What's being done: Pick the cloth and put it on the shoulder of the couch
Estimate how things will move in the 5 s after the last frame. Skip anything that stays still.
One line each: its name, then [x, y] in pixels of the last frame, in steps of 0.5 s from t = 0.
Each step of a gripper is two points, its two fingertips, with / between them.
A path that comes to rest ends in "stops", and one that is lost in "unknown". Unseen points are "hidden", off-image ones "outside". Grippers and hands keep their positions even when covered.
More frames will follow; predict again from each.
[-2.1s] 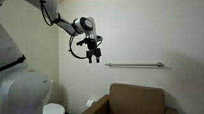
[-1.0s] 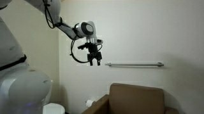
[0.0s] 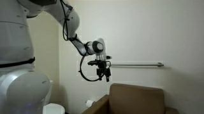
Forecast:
gripper: [108, 82]/[101, 80] [113, 87]/[106, 86] [114, 94]/[106, 91] [113, 94]/[106, 92] [112, 104]/[105, 100] outside/[109, 110] outside outside outside outside outside

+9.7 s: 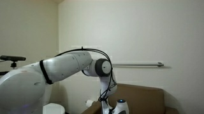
gripper: outside outside outside outside outside outside outside outside outside [125, 113]/[123, 113] [122, 108]/[120, 107]

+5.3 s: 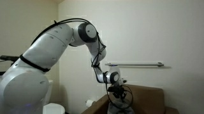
grey cloth: [120, 108] [121, 102] [116, 98] [111, 95] [105, 92] [99, 90] [94, 94] [91, 98] [92, 102] [93, 103] [93, 104]
gripper: [122, 103]/[120, 102] [123, 96]/[121, 96] [119, 90]/[117, 91] [112, 88]/[111, 88] [107, 87]/[105, 87] [100, 86]/[99, 86] [96, 89]/[95, 89] [93, 94]/[92, 93] [94, 97]/[93, 97] [96, 99]/[94, 99] [96, 101]/[94, 101]

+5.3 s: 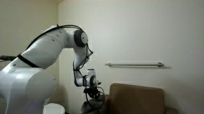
gripper: [96, 101]/[94, 101] [99, 101]/[93, 101] [100, 101]/[92, 100] [100, 101]/[93, 100] [99, 101]/[91, 100] [99, 98]/[91, 98] [101, 95]/[93, 95] [106, 94]/[99, 94] [113, 94]/[105, 94] [114, 98]/[106, 97] [115, 101]/[107, 99]

